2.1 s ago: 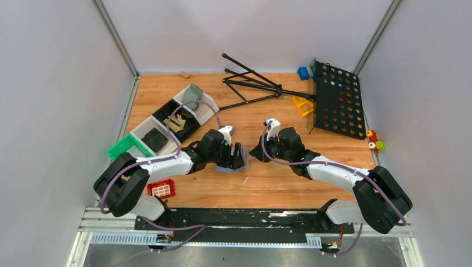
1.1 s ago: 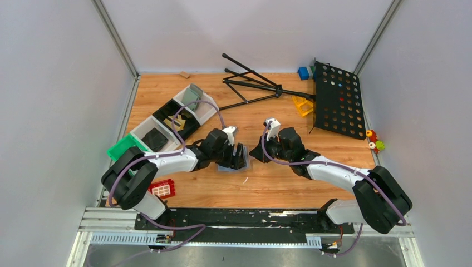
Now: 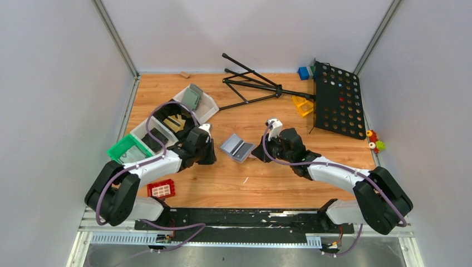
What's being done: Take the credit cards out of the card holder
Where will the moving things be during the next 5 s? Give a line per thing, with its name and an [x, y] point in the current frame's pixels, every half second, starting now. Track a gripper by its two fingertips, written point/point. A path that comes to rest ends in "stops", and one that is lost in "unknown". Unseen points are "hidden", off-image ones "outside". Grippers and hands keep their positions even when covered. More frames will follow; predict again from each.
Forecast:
blue card holder: [237, 148] [238, 148] [239, 149] [241, 150] [243, 152] [242, 154] [241, 159] [241, 160] [241, 160] [242, 160] [246, 156]
silver card with black stripe: [240, 150] [240, 150] [241, 150] [243, 151] [247, 152] [246, 156] [245, 161] [245, 161] [245, 161] [247, 160] [249, 156]
dark grey card: [243, 152] [243, 152] [245, 152] [247, 153] [250, 153] [250, 157] [249, 162] [249, 162] [249, 162] [250, 163] [255, 158]
robot's left gripper: [213, 159]/[217, 159] [211, 155]/[223, 155] [218, 144]/[229, 145] [225, 148]/[231, 147] [234, 152]/[236, 152] [233, 155]/[233, 155] [231, 162]/[232, 161] [229, 164]/[236, 163] [235, 164]/[235, 164] [237, 163]/[237, 163] [241, 160]/[241, 160]
robot's right gripper: [252, 152]/[252, 152] [252, 152]/[252, 152] [257, 154]/[257, 154] [259, 156]/[259, 156] [261, 155]/[262, 155] [258, 149]/[262, 148] [248, 159]/[249, 159] [249, 165]/[249, 165] [252, 166]/[252, 166] [247, 162]/[250, 161] [244, 158]/[247, 159]

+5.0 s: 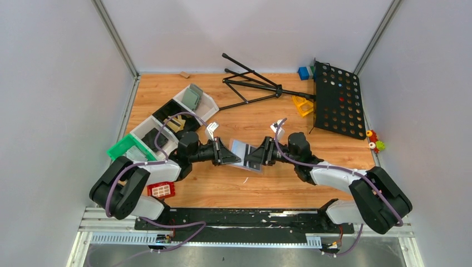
blue card holder: [246, 156] [247, 154] [247, 153] [238, 153] [234, 160] [228, 164] stops
silver card with black stripe: [249, 156] [250, 154] [250, 153] [252, 157] [255, 158] [252, 155] [237, 156] [233, 152] [231, 152] [223, 150] [206, 150]
dark grey card: [254, 159] [257, 156] [257, 156] [243, 157] [239, 165] [235, 167] stops
robot's left gripper: [241, 160]/[241, 160] [243, 159]/[243, 159] [243, 159]/[243, 159] [234, 154]/[235, 154] [226, 160]/[228, 160] [208, 162]/[221, 162] [212, 152]/[224, 154] [229, 153]/[233, 154] [232, 152]/[232, 152] [225, 148]/[225, 148] [204, 149]/[204, 149]
robot's right gripper: [244, 158]/[247, 159] [245, 156]/[245, 157] [247, 156]/[247, 156] [253, 160]/[253, 160] [256, 161]/[256, 161] [253, 158]/[253, 158] [238, 159]/[238, 159] [234, 156]/[234, 156] [233, 157]/[233, 157] [237, 156]/[240, 154] [242, 159]/[248, 156]

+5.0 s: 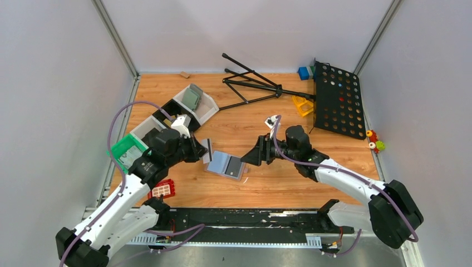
silver card with black stripe: [206, 150] hidden hidden hidden [137, 158] stops
robot's left gripper: [207, 150]/[207, 150] [165, 145]/[165, 145] [130, 146]/[130, 146] [127, 156]/[132, 150] [133, 153]/[150, 139] [184, 150]/[201, 145] [197, 156]/[213, 154] [199, 156]/[214, 154] [200, 157]/[215, 154] [201, 159]/[216, 157] [203, 163]/[218, 160]
robot's right gripper: [241, 159]/[248, 156] [246, 161]/[253, 158] [247, 163]/[254, 159] [250, 163]/[258, 160] [253, 162]/[261, 158] [254, 165]/[269, 163] [252, 171]/[267, 170] [246, 166]/[261, 165] [247, 165]/[259, 164] [246, 170]/[250, 169] [248, 165]/[248, 165]

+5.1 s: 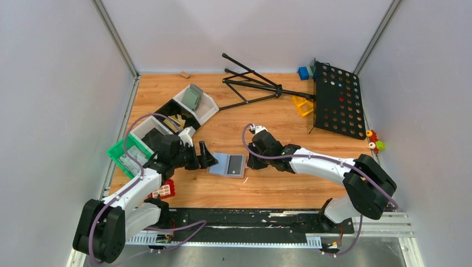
blue card holder: [226, 165] [233, 164] [239, 163] [240, 163] [237, 163] [235, 163] stops
dark grey card: [235, 165] [240, 162] [248, 162] [248, 162] [245, 162] [243, 162] stops
robot's left gripper: [204, 163]/[218, 161] [209, 162]/[222, 161] [211, 163]/[226, 163] [216, 166]/[231, 166] [216, 166]/[232, 166] [215, 166]/[231, 167] [214, 167]/[230, 167] [214, 167]/[230, 167] [214, 166]/[229, 167] [223, 164]/[233, 164] [228, 166]/[232, 165]
robot's right gripper: [248, 164]/[248, 164] [252, 159]/[252, 159] [258, 158]/[261, 158] [249, 164]/[266, 161] [253, 165]/[257, 165] [255, 165]/[255, 165] [250, 162]/[258, 161] [253, 162]/[256, 162] [254, 161]/[254, 161] [251, 159]/[251, 159] [248, 161]/[250, 161]

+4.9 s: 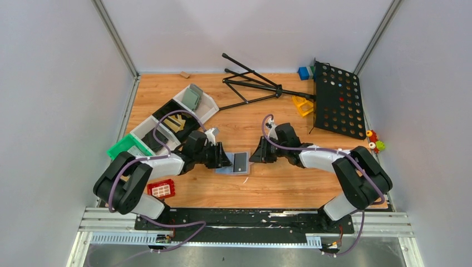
robot's right gripper: [249, 160]/[251, 160] [248, 162]/[253, 163] [245, 160]/[251, 162] [245, 159]/[249, 162] [243, 160]/[248, 163] [240, 163]/[244, 166] [243, 165]/[244, 166] [243, 163]/[244, 163] [242, 159]/[242, 159] stops

